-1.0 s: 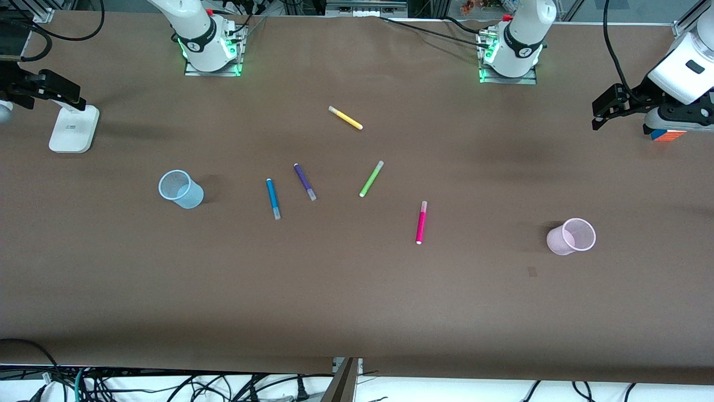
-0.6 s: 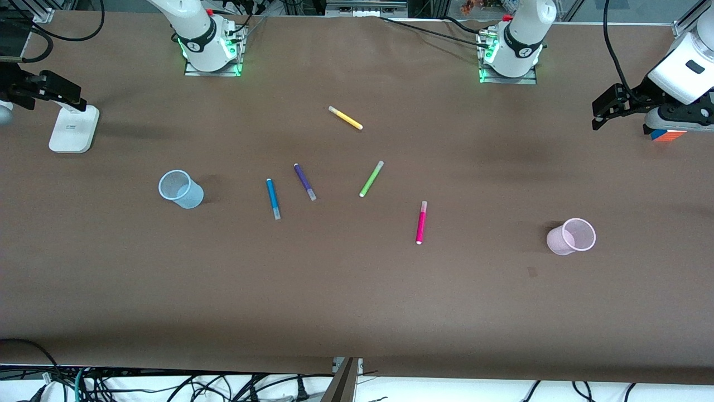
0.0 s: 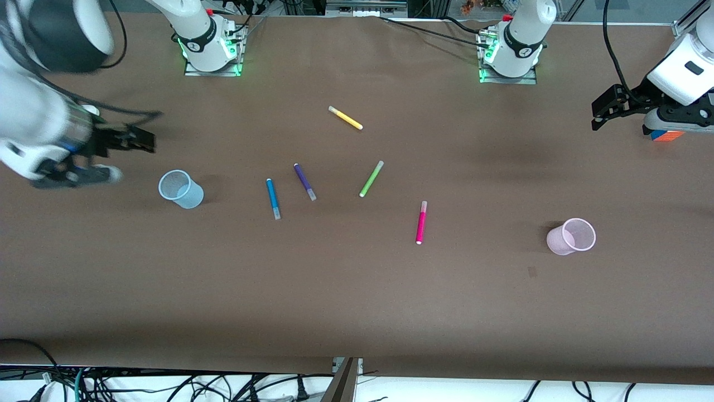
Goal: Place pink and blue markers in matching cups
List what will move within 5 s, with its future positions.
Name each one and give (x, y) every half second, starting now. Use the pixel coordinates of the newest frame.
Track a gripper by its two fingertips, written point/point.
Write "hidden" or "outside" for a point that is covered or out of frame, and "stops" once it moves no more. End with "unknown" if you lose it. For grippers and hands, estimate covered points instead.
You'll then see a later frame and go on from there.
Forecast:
blue marker: (273, 199) (273, 199) (273, 199) (273, 199) (273, 199) (273, 199) hidden hidden hidden (184, 175) (182, 179)
pink marker: (422, 222) (422, 222) (422, 222) (422, 222) (422, 222) (422, 222) (422, 222) (449, 225) (508, 228) hidden hidden
robot's left gripper: (594, 127)/(641, 131) (552, 127)/(594, 134) (480, 179)/(513, 188) (432, 200)/(461, 209) (409, 200)/(437, 208) (409, 201)/(434, 208) (419, 204)/(424, 205) (449, 204)/(454, 206) (538, 200)/(544, 203) (608, 189)/(614, 192) (613, 200)/(618, 203)
robot's right gripper: (106, 152)/(149, 148) (187, 188)/(223, 179) (235, 208)/(266, 201) (254, 213)/(282, 206) (261, 215)/(282, 210) (267, 216)/(279, 213) (268, 219)/(273, 217) (230, 205)/(234, 202) (199, 188)/(202, 183) (194, 180)/(195, 174) (189, 182)/(190, 176)

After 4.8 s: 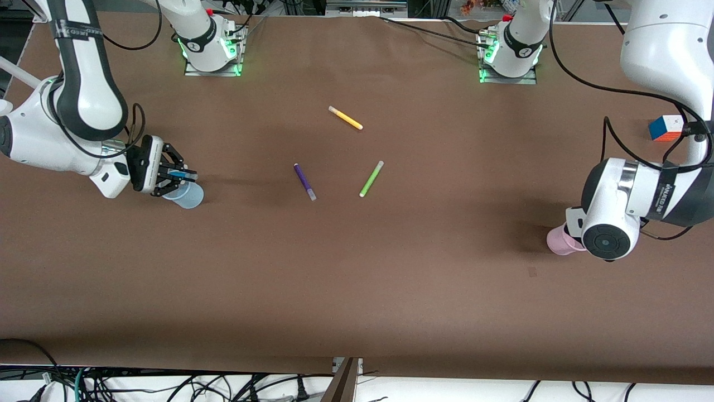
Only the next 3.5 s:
blue marker: (182, 175) (182, 186) stops
robot's left gripper: (617, 197)/(623, 200) (605, 198)/(621, 208) (585, 191)/(619, 211) (582, 170)/(625, 183) (607, 151)/(655, 156) (598, 135)/(641, 136) (595, 132)/(638, 133) (593, 132)/(636, 132)
robot's right gripper: (192, 180)/(193, 174) (190, 186)/(191, 180) (174, 200)/(183, 173) (136, 189)/(161, 167) (130, 161)/(167, 155) (62, 130)/(108, 127) (50, 108)/(97, 110) (48, 108)/(94, 112)

